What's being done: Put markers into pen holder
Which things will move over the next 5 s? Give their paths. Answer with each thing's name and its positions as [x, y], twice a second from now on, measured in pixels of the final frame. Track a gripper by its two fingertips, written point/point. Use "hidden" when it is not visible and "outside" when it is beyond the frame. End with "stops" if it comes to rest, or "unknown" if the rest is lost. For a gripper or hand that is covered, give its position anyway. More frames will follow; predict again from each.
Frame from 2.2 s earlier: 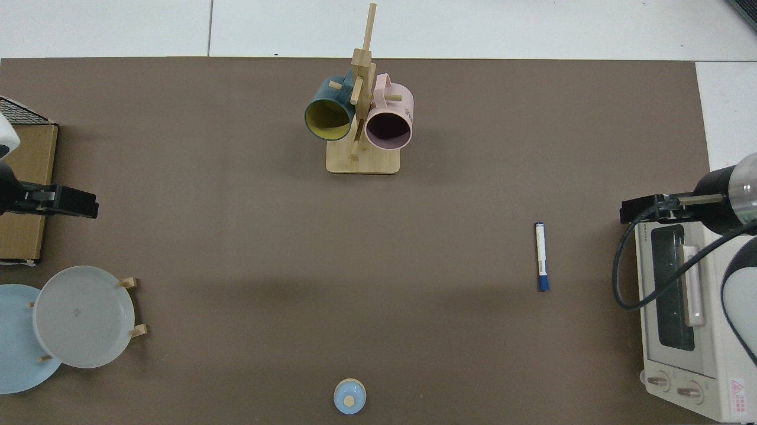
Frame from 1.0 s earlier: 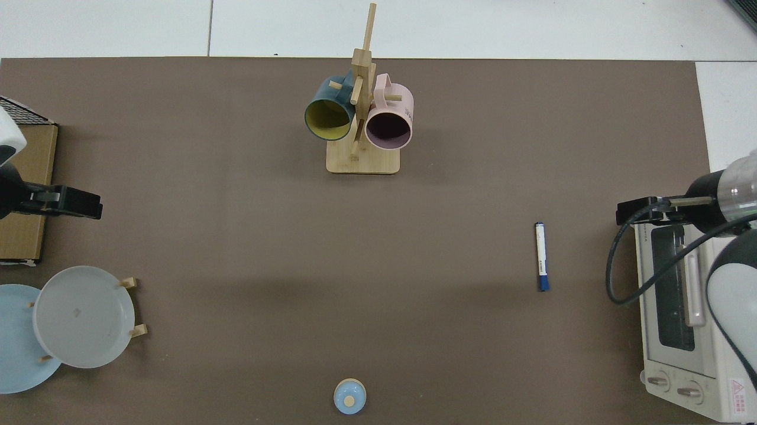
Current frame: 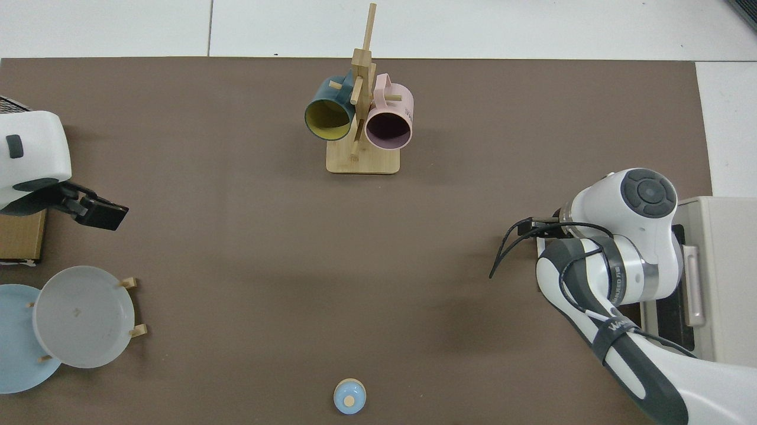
white marker with blue cap: [542, 256] [542, 256] [542, 256] [531, 253] [474, 252] [393, 245] [350, 238] [347, 246] [347, 255] stops
robot's left gripper: [111, 211]/[56, 181] [121, 230]/[70, 197] [172, 252]/[132, 207] [224, 276]/[193, 224] [255, 283]/[225, 229] [312, 301]/[277, 249] [327, 302]/[286, 251] [314, 277]/[281, 219] [314, 269]/[298, 234] [315, 266]/[310, 255] [306, 262]/[302, 251]
robot's right gripper: [563, 238]/[520, 235] [559, 243]/[520, 239] [541, 241]/[533, 240] [528, 235]/[521, 231] [486, 249]/[480, 240] [388, 246]/[386, 235] [369, 242]/[367, 231] [360, 256]/[356, 245] [362, 256]/[358, 245] [363, 254]/[360, 243] [372, 268]/[360, 234]

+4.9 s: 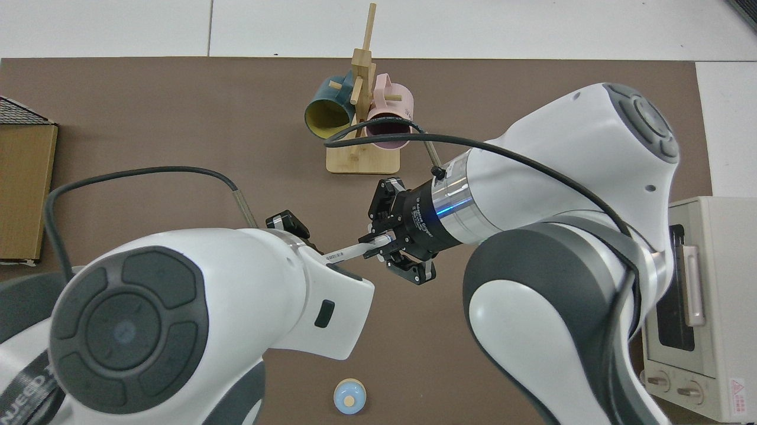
white marker with blue cap: [345, 253] [326, 246] [263, 228] [118, 222] [18, 216] hidden hidden hidden hidden hidden hidden
robot's left gripper: [308, 263]/[304, 253] [301, 261]/[297, 251] [171, 240]/[164, 231] [26, 249]/[17, 243] outside outside outside outside outside outside outside
robot's right gripper: [367, 264]/[358, 239] [429, 276]/[396, 220] [580, 227]/[521, 209] [656, 194]/[595, 203] [666, 198]/[605, 204] [666, 199]/[605, 205] [666, 198]/[605, 204] [666, 198]/[606, 204] [667, 198]/[606, 204] [681, 198]/[620, 202] [679, 198]/[618, 202]

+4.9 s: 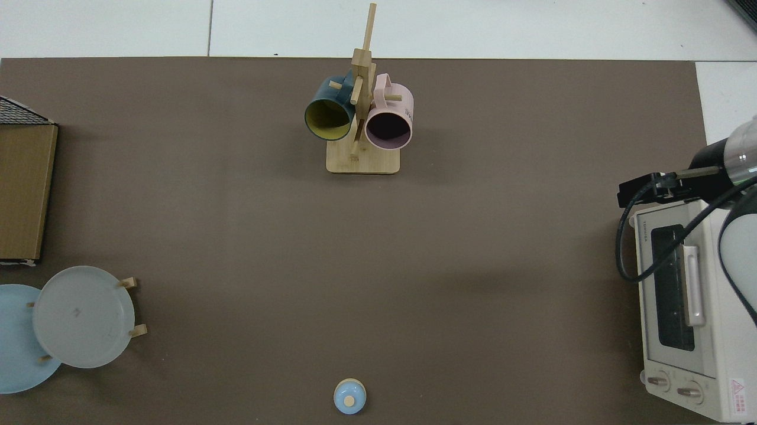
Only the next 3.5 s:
robot's left gripper: outside outside outside [28, 218]/outside [85, 216]/[36, 196] [84, 205]/[30, 196] [61, 222]/outside [65, 220]/outside
robot's right gripper: [679, 198]/[618, 202] [679, 199]/[619, 203] [688, 200]/[628, 203] [686, 200]/[625, 203] [689, 201]/[628, 203] [713, 210]/[652, 210] [719, 211]/[657, 210] [719, 211]/[658, 211]

